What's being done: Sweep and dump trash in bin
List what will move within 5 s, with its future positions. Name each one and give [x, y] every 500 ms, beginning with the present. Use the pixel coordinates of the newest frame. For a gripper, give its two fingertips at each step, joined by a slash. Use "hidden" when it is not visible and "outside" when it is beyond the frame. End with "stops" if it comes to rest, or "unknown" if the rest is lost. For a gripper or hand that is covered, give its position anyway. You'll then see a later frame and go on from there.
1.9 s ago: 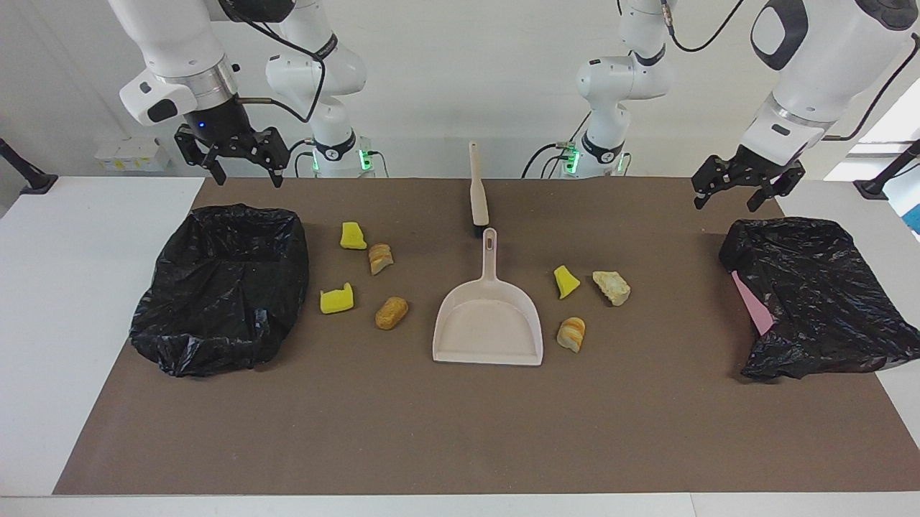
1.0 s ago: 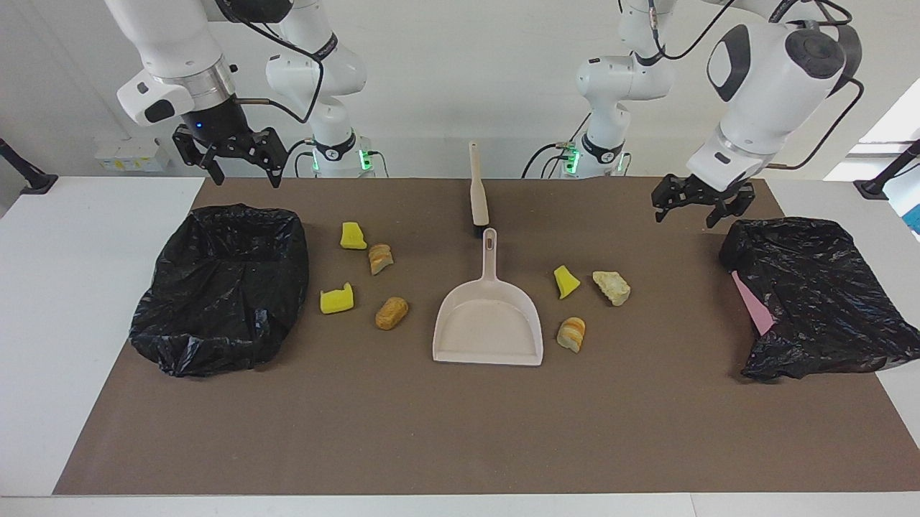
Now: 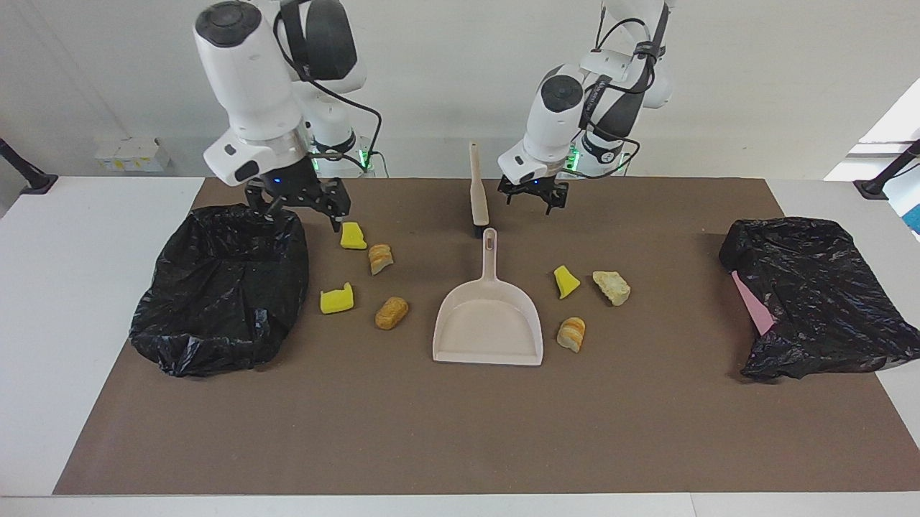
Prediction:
beige dustpan: [487, 314] [487, 314] [487, 314] [487, 314] [487, 314] [486, 314] [479, 310] [476, 303] [473, 293] stops
beige hand brush with black bristles: [479, 194] [479, 194] [479, 194] hidden hidden hidden [515, 201] [549, 217] [607, 244] [641, 257] [646, 270]
robot's left gripper: [510, 203]/[546, 212] [469, 170]/[502, 177] [460, 163]/[492, 170] [458, 171]/[487, 176] [463, 175]/[481, 178] [479, 177]/[488, 178] [500, 177]/[509, 177] [532, 192]/[542, 191] [589, 219]/[598, 218] [632, 236]/[641, 234] [626, 246]/[636, 245]
robot's right gripper: [281, 226]/[332, 227] [347, 259]/[394, 261] [394, 266]/[437, 268] [462, 268]/[501, 270] [472, 272]/[508, 274] [475, 272]/[495, 273] [473, 268]/[486, 269] [452, 258]/[466, 254] [426, 263]/[437, 253] [423, 273]/[429, 261] [428, 287]/[431, 275]

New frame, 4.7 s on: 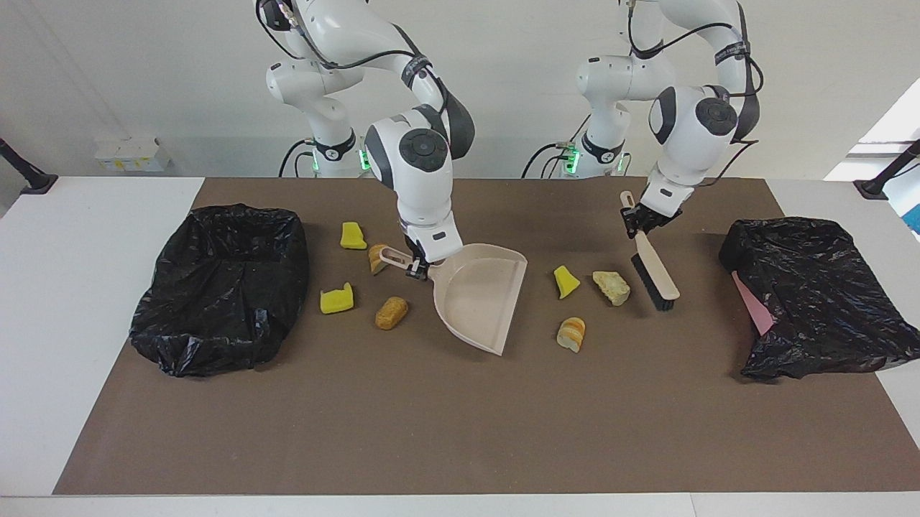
beige hand brush with black bristles: [651, 260] [643, 275] [601, 277] [564, 275] [558, 278] [583, 286] [587, 282] [544, 269] [556, 278] [591, 300] [565, 302]
yellow sponge wedge: [566, 281] [566, 281] [547, 278] [531, 271] [524, 264] [523, 261] [517, 259] [499, 257] [478, 257] stops
pale ridged bread piece: [611, 287] [611, 287] [576, 285] [542, 282] [529, 279] [534, 278] [533, 277] [515, 277] [497, 278] stops
striped croissant piece: [571, 333] [571, 333] [571, 333] [566, 335] [559, 335] [558, 333] [558, 334] [556, 335] [556, 335] [556, 335] [535, 328]
robot's left gripper: [631, 237]/[640, 235] [622, 252]/[632, 250] [584, 256]/[593, 256] [539, 247]/[548, 247] [531, 250]/[541, 250] [571, 260]/[580, 259] [576, 260]/[585, 259] [515, 235]/[524, 236] [547, 252]/[556, 253] [587, 278]/[597, 279] [566, 273]/[576, 277]

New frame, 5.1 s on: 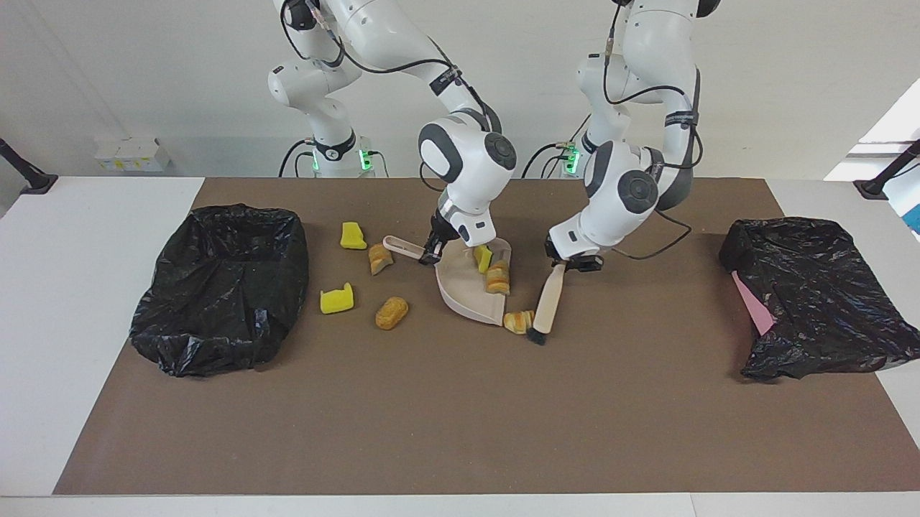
beige dustpan: [466, 279] [464, 279] [464, 279] [464, 279] [464, 279] [464, 277] [431, 262] [346, 240] [253, 241] [197, 242] [190, 246]
beige hand brush with black bristles: [549, 296] [528, 261] [565, 274] [529, 270] [516, 261] [547, 268] [556, 265] [526, 240] [505, 218] [502, 210] [502, 210]
yellow sponge wedge: [482, 258] [472, 257] [471, 257] [471, 257] [477, 250] [477, 250] [447, 236] [367, 213] [278, 213] [222, 214] [219, 219]
pale ridged bread piece: [497, 279] [479, 277] [479, 277] [479, 277] [460, 267] [459, 264] [426, 251] [341, 230] [251, 230] [194, 231] [189, 233]
striped croissant piece: [519, 322] [498, 302] [500, 299] [499, 299] [470, 288] [465, 287] [429, 274] [341, 254] [246, 255] [192, 256] [185, 260]
robot's left gripper: [553, 265]/[563, 269] [535, 233]/[543, 239] [571, 245]/[580, 250] [535, 245]/[543, 250] [516, 230]/[524, 234] [544, 239]/[554, 243] [544, 238]/[554, 238] [510, 212]/[520, 212] [487, 194]/[496, 193] [483, 199]/[507, 196] [511, 231]/[546, 224]
robot's right gripper: [423, 263]/[426, 253] [421, 263]/[425, 253] [422, 262]/[425, 252] [422, 262]/[425, 252] [422, 262]/[425, 252] [421, 261]/[425, 251] [386, 243]/[392, 233] [292, 222]/[300, 211] [192, 224]/[202, 213] [123, 224]/[133, 213] [129, 227]/[141, 217]

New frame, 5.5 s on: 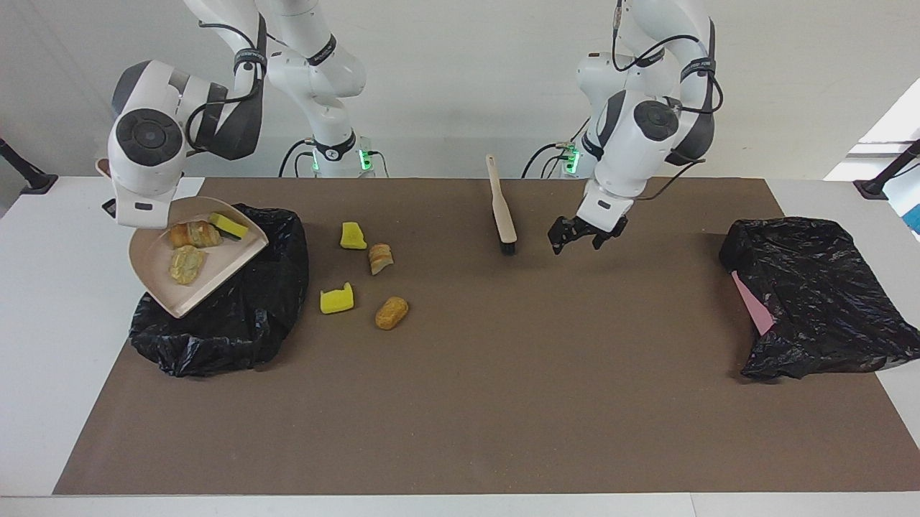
beige dustpan: [191, 250] [184, 250] [176, 247] [181, 244] [226, 257] [319, 284] [422, 309] [488, 317] [528, 322] stops
yellow sponge wedge: [227, 225] [241, 240] [259, 252] [260, 251] hidden [260, 250] stops
pale ridged bread piece: [194, 234] [214, 255] [261, 274] [264, 271] hidden [264, 270] stops
striped croissant piece: [185, 264] [205, 288] [234, 311] stops
robot's left gripper: [558, 252]/[595, 247] [617, 243]/[658, 243] [667, 219]/[713, 219] [670, 209]/[717, 210] [671, 207]/[719, 208] [674, 206]/[721, 206] [683, 206]/[730, 206] stops
robot's right gripper: [136, 206]/[151, 197] [129, 203]/[145, 193] [116, 196]/[133, 186] [108, 190]/[125, 180] [174, 204]/[191, 196] [287, 231]/[304, 227] [402, 260]/[417, 258] [487, 278]/[501, 278] [514, 279]/[527, 279] [507, 279]/[532, 279] [503, 241]/[539, 241]

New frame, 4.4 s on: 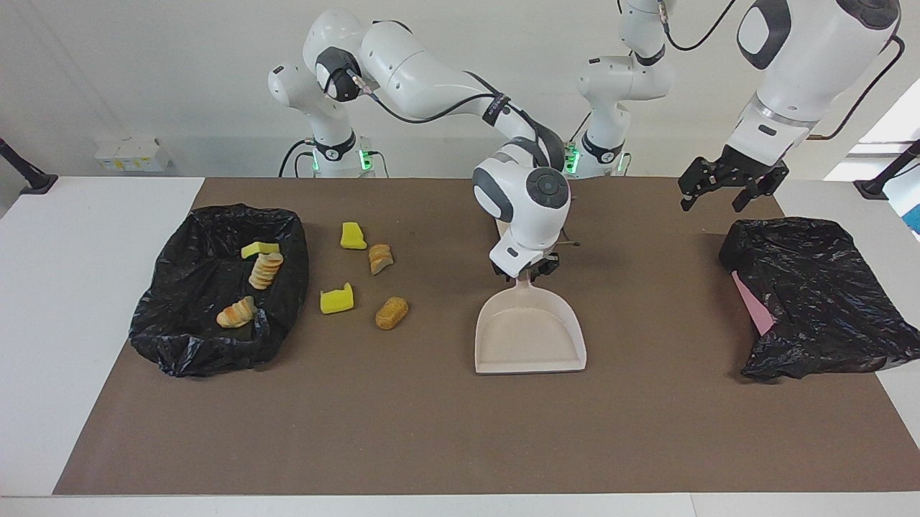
beige dustpan: [529, 325] [529, 325] [529, 325] [529, 325] [529, 325] [529, 325] [529, 325] [524, 330] [518, 325] [515, 315] [509, 296]
beige hand brush with black bristles: [502, 210] [502, 210] [502, 210] [502, 210] [502, 210] [501, 209] [488, 199] [427, 202] [382, 206] [361, 198] [356, 202]
robot's left gripper: [687, 207]/[735, 208] [688, 208]/[736, 209] [685, 211]/[733, 212] [656, 228]/[704, 231] [610, 249]/[657, 254] [533, 272]/[575, 277] [502, 261]/[538, 266] [519, 266]/[532, 268] [544, 262]/[557, 268] [554, 255]/[565, 264] [565, 252]/[573, 262]
robot's right gripper: [508, 279]/[531, 279] [503, 248]/[540, 248] [491, 187]/[527, 185] [480, 171]/[512, 169] [481, 175]/[509, 173] [488, 176]/[500, 176] [490, 168]/[499, 169] [444, 166]/[453, 170] [407, 171]/[415, 177] [387, 159]/[395, 166] [379, 164]/[386, 170]

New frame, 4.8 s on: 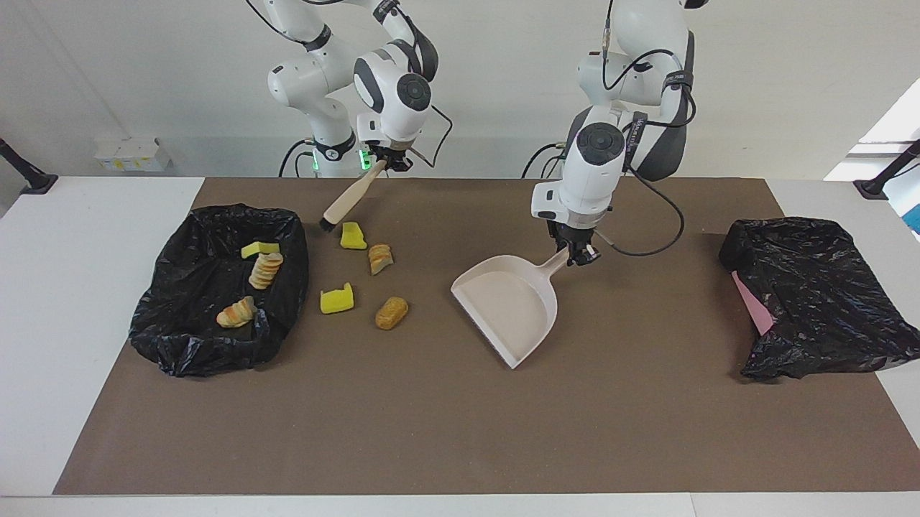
beige dustpan: [512, 303] [505, 284] [494, 273] [486, 274] [486, 278] [486, 284] stops
beige hand brush with black bristles: [352, 194] [363, 217] [383, 243] [425, 249] [449, 241] [405, 252] [331, 277] [315, 290] [357, 283] [414, 263] [447, 250]
yellow sponge chunk: [352, 236] [364, 252] [387, 276] [436, 289] [474, 289] [479, 295] [480, 301] [479, 302] [477, 300] [480, 298] [491, 303]
brown croissant piece: [379, 258] [392, 265] [408, 271] [445, 266] [472, 261] [472, 266] [471, 271] [470, 273] [468, 270] [472, 270] [487, 277]
notched yellow sponge piece: [336, 299] [336, 299] [336, 299] [336, 299] [336, 299] [336, 299] [336, 299] [346, 296] [380, 288] [435, 275] [464, 273]
golden oval bread roll: [391, 312] [391, 312] [393, 312] [395, 313] [395, 313] [395, 313] [395, 313] [395, 313] [399, 312] [441, 307] [468, 309]
robot's left gripper: [561, 254]/[570, 264] [564, 245]/[571, 255] [546, 241]/[551, 252] [540, 243]/[544, 254] [538, 251]/[542, 261] [542, 256]/[547, 266] [541, 261]/[546, 271] stops
robot's right gripper: [380, 162]/[388, 168] [386, 179]/[394, 184] [399, 212]/[408, 216] [431, 212]/[441, 214] [460, 192]/[470, 193] [400, 199]/[411, 199] [323, 227]/[335, 229] [302, 245]/[313, 247] [349, 235]/[360, 236] [410, 216]/[420, 215] [437, 204]/[447, 203]

